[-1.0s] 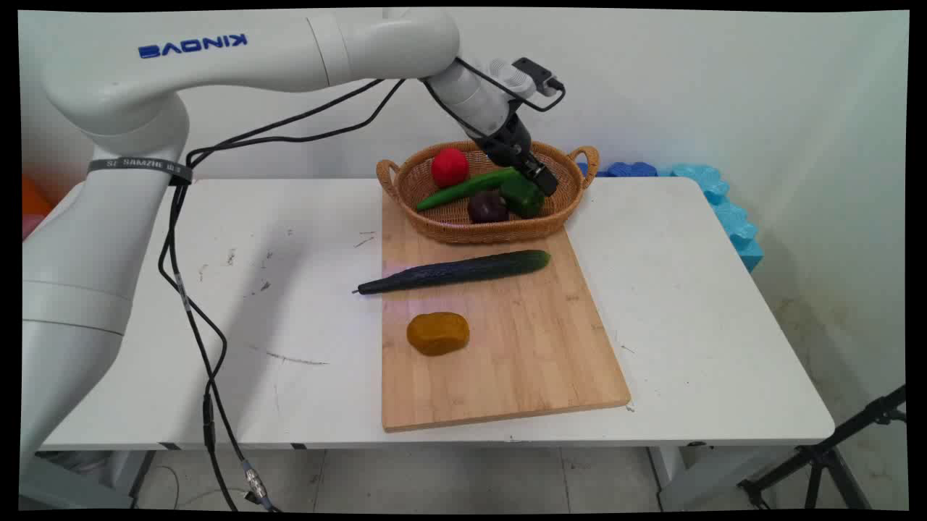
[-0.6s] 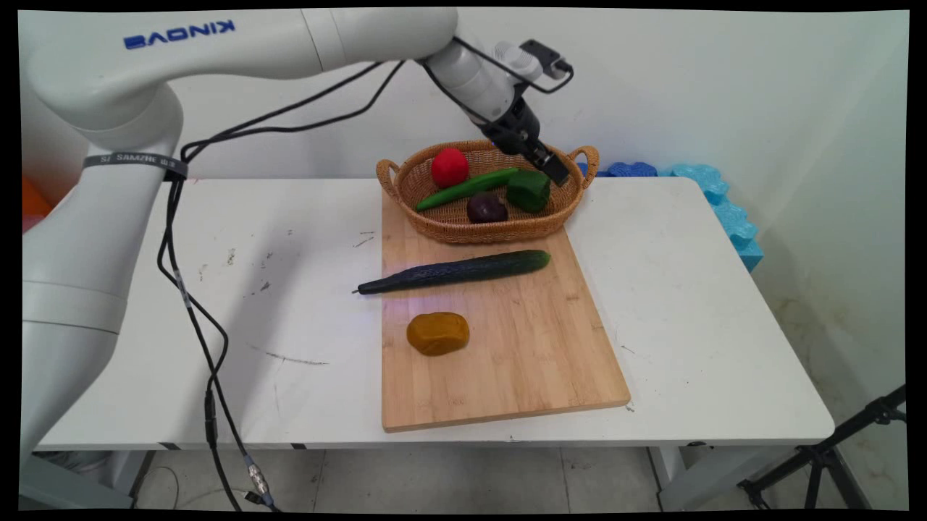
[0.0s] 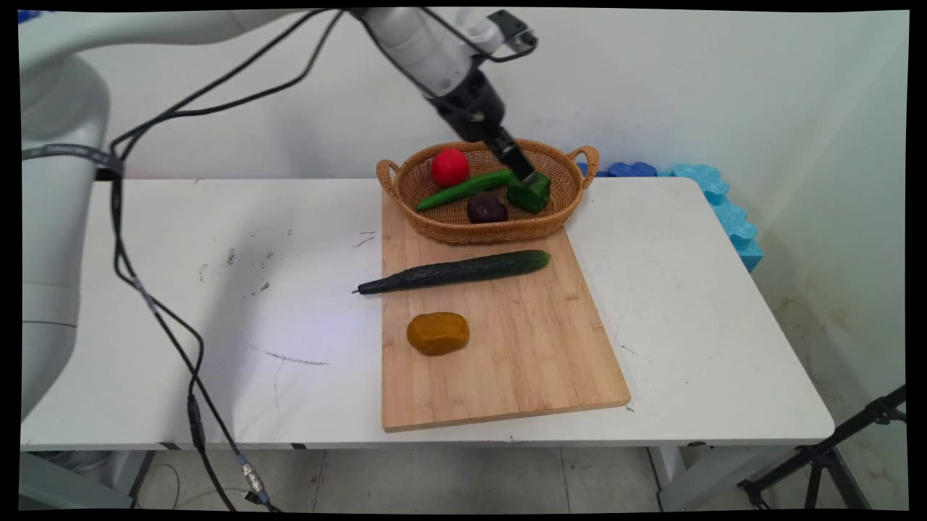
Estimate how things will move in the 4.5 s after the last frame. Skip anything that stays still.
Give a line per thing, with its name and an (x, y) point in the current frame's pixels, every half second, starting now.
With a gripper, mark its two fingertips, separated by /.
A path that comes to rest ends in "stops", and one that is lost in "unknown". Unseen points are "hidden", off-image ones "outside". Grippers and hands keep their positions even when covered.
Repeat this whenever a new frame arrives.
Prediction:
dark green cucumber: (458, 271) (458, 271) (458, 271) (458, 271) (458, 270) (464, 268) (473, 243) (477, 181) (472, 145) (462, 153)
black two-finger gripper: (529, 181)/(526, 169) (471, 232)/(471, 217) (436, 275)/(439, 259) (441, 286)/(443, 268) (447, 294)/(447, 274) (455, 285)/(454, 271) (467, 259)/(464, 248) (474, 197)/(471, 185) (471, 160)/(467, 149) (463, 165)/(458, 155)

